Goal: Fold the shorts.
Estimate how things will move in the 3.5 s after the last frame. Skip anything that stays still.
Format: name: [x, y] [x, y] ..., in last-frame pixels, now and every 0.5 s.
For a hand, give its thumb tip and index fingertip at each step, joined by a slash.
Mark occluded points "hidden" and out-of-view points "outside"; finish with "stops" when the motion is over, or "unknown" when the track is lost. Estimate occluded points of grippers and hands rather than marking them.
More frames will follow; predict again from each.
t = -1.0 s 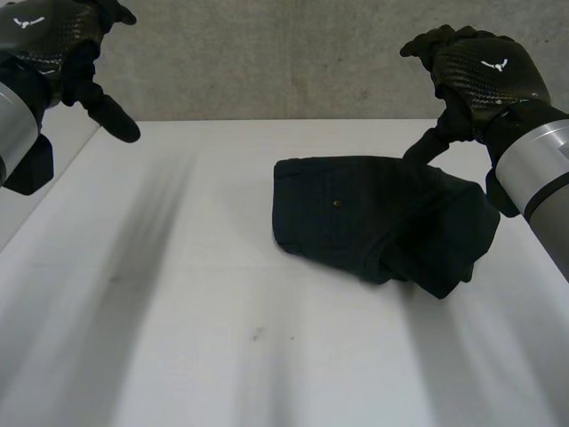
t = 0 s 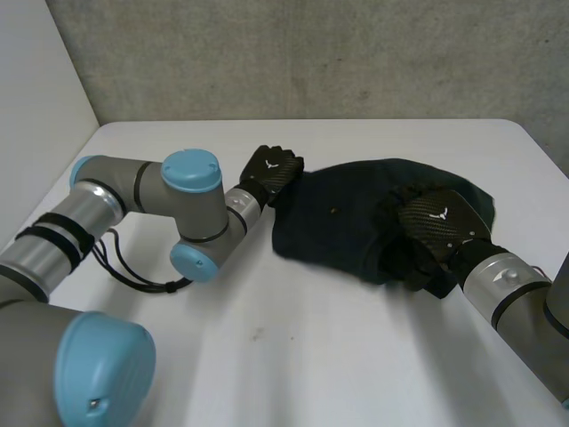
dark shorts: [382, 222] [213, 143] [187, 133] [289, 271] [284, 281] [281, 243] [301, 152] [311, 89]
left robot hand: [286, 189]/[300, 164] outside [356, 129]/[375, 94] [365, 249]/[397, 197] [166, 371]/[187, 289] [135, 282]/[150, 215] [108, 133]/[125, 71] outside
right robot hand: [410, 285]/[377, 211] [412, 283]/[383, 203] [443, 255]/[429, 171] [451, 247]/[435, 160] [360, 298]/[333, 258] [376, 199]/[354, 170] [409, 105]/[389, 85] outside

